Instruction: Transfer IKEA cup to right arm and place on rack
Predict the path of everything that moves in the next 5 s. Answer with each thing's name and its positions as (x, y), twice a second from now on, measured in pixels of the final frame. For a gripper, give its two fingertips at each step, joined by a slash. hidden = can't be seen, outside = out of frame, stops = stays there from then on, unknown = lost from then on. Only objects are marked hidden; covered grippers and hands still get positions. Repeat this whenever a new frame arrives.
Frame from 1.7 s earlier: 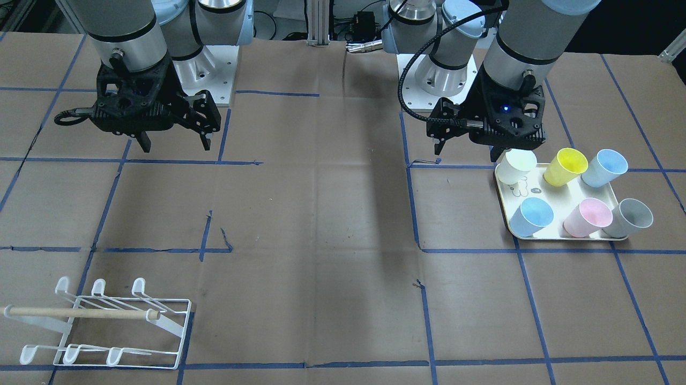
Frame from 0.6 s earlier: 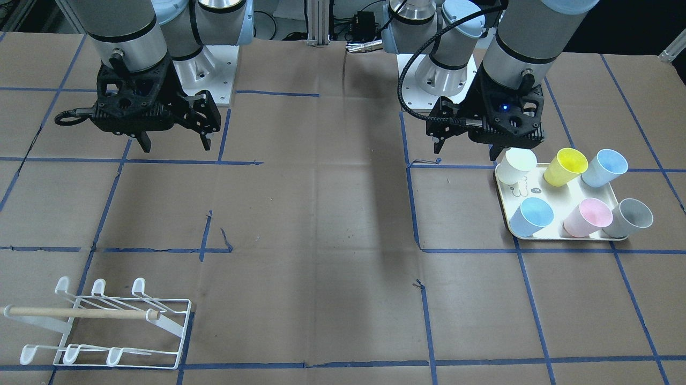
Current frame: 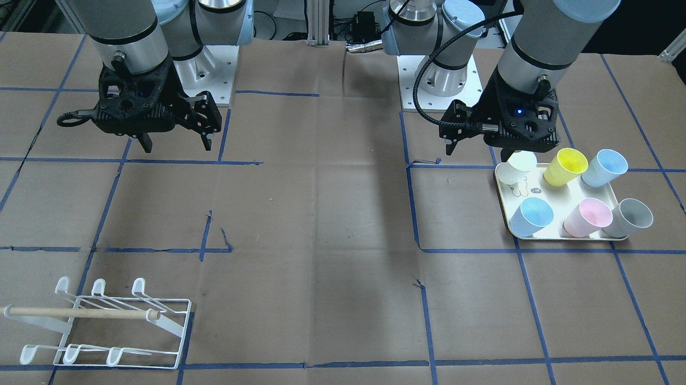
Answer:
light blue cup: (531, 217) (531, 217) (531, 217) (531, 217) (531, 217) (531, 217) (531, 217) (536, 217) (542, 217) (573, 216) (574, 220)
robot's left gripper: (500, 158)/(451, 152) (537, 155)/(490, 149) (573, 163)/(530, 161) (566, 186)/(525, 185) (546, 210)/(509, 209) (534, 210)/(498, 209) (533, 209)/(498, 209) (521, 211)/(511, 211) (529, 210)/(528, 210) (563, 203)/(562, 203) (565, 202)/(564, 202)
robot's right gripper: (207, 147)/(154, 149) (208, 147)/(154, 149) (208, 147)/(155, 149) (208, 147)/(155, 149) (208, 147)/(155, 149) (208, 147)/(155, 149) (208, 147)/(155, 149) (208, 147)/(155, 149) (209, 148)/(156, 150) (223, 158)/(171, 162) (248, 182)/(200, 190)

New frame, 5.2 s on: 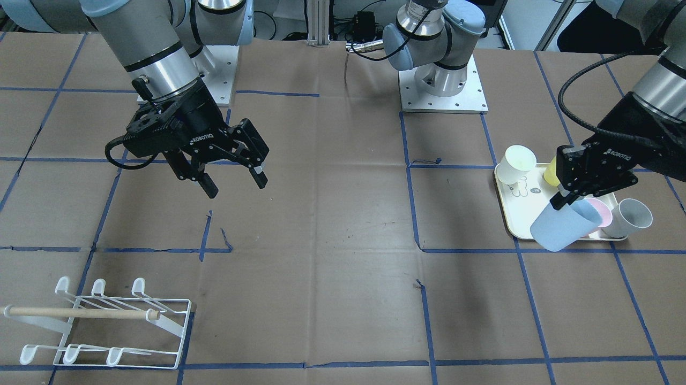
light blue cup: (565, 225) (503, 229) (441, 233) (391, 222) (345, 206) (331, 202) stops
robot's left gripper: (555, 207)/(554, 207) (519, 237)/(518, 236) (443, 224)/(442, 223) (375, 185)/(374, 184) (341, 181)/(340, 180) (331, 179)/(330, 178) stops
robot's right gripper: (262, 185)/(218, 194) (278, 187)/(247, 192) (273, 190)/(260, 194) (273, 182)/(275, 189) (278, 183)/(281, 188) (276, 185)/(279, 190) (279, 187)/(283, 190) (296, 196)/(299, 197) (307, 206)/(309, 205) (318, 213)/(318, 211) (324, 214)/(323, 213)

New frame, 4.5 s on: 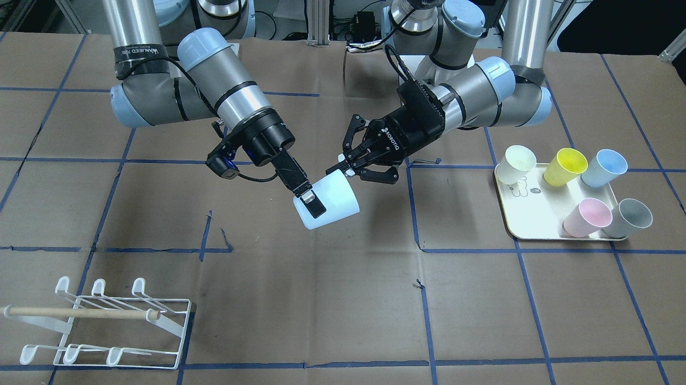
light blue cup: (327, 200) (327, 200) (327, 199) (327, 199) (311, 207) (293, 216) (275, 225) (227, 250) (171, 282) (114, 313) (95, 341)
robot's left gripper: (328, 177)/(327, 176) (327, 177)/(327, 176) (327, 177)/(327, 176) (332, 184)/(329, 179) (355, 204)/(331, 173) (379, 200)/(343, 157) (440, 186)/(403, 142) (495, 226)/(452, 191) (504, 261)/(459, 246) (485, 242)/(440, 242) (499, 187)/(451, 191)
robot's right gripper: (319, 213)/(319, 211) (324, 214)/(323, 213) (328, 215)/(327, 214) (328, 214)/(327, 213) (328, 214)/(327, 213) (327, 215)/(326, 214) (289, 237)/(293, 235) (234, 258)/(227, 263) (194, 278)/(161, 291) (137, 318)/(93, 330) (118, 357)/(71, 371)

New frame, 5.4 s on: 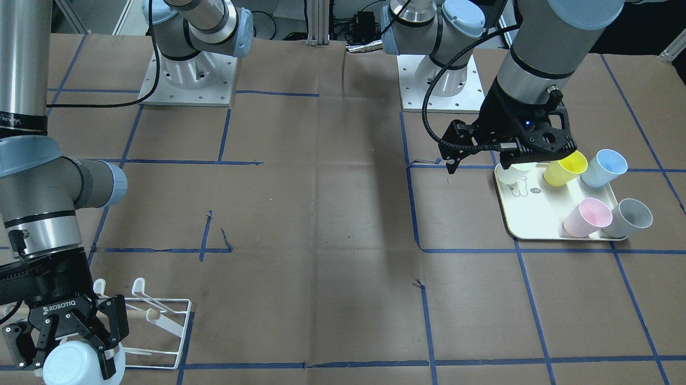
light blue cup: (83, 364) (91, 362) (100, 360) (118, 360) stops
white cup: (516, 165) (516, 165) (516, 165) (516, 165) (516, 165) (516, 165) (516, 165) (516, 165) (518, 166) (523, 169) (555, 168)
robot's left gripper: (501, 166)/(452, 171) (495, 150)/(447, 153) (515, 129)/(471, 131) (540, 112)/(501, 113) (547, 115)/(511, 116) (546, 141)/(511, 142) (526, 152)/(494, 154) (521, 155)/(489, 158) (519, 158)/(493, 160) (512, 162)/(511, 162) (542, 160)/(541, 160)
robot's right gripper: (108, 376)/outside (113, 376)/outside (122, 370)/(80, 382) (129, 364)/(73, 379) (131, 362)/(71, 378) (118, 351)/(52, 370) (142, 298)/(69, 322) (192, 229)/(132, 253) (208, 213)/(176, 234) (257, 202)/(244, 214) (258, 198)/(253, 211)

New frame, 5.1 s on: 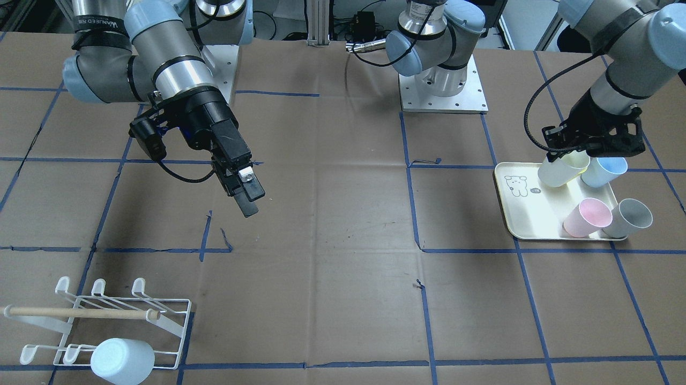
white cup: (563, 168) (601, 189) (582, 233) (546, 271) (473, 257) (397, 219) (352, 207) (340, 220) (332, 224) (322, 219) (315, 215)
robot's left gripper: (551, 159)/(550, 159) (593, 172)/(592, 172) (580, 217)/(579, 217) (534, 250)/(533, 249) (465, 231)/(464, 230) (390, 194)/(390, 193) (350, 182)/(349, 181) (338, 198)/(338, 197) (338, 203)/(337, 202) (325, 196)/(324, 195) (315, 190)/(315, 189)
robot's right gripper: (257, 198)/(253, 213) (253, 205)/(253, 223) (251, 205)/(254, 223) (251, 206)/(254, 224) (251, 206)/(254, 224) (251, 208)/(256, 224) (247, 209)/(259, 222) (248, 211)/(260, 221) (251, 198)/(262, 208) (255, 199)/(265, 206) (267, 200)/(275, 206)

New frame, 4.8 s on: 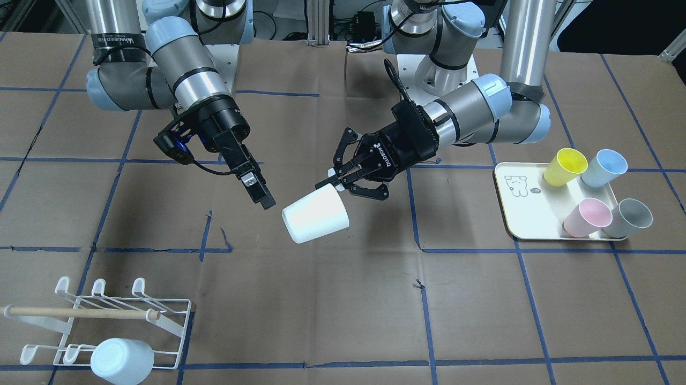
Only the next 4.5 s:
robot's left gripper: (318, 192)/(317, 190) (314, 190)/(314, 189) (314, 190)/(314, 189) (314, 189)/(313, 188) (313, 188)/(313, 187) (313, 188)/(313, 187) (313, 188)/(313, 187) (316, 193)/(311, 185) (328, 204)/(308, 166) (353, 197)/(328, 146)
robot's right gripper: (260, 200)/(270, 206) (282, 205)/(288, 209) (290, 211)/(294, 214) (296, 219)/(299, 221) (301, 220)/(303, 222) (310, 221)/(310, 222) (309, 226)/(309, 228) stops

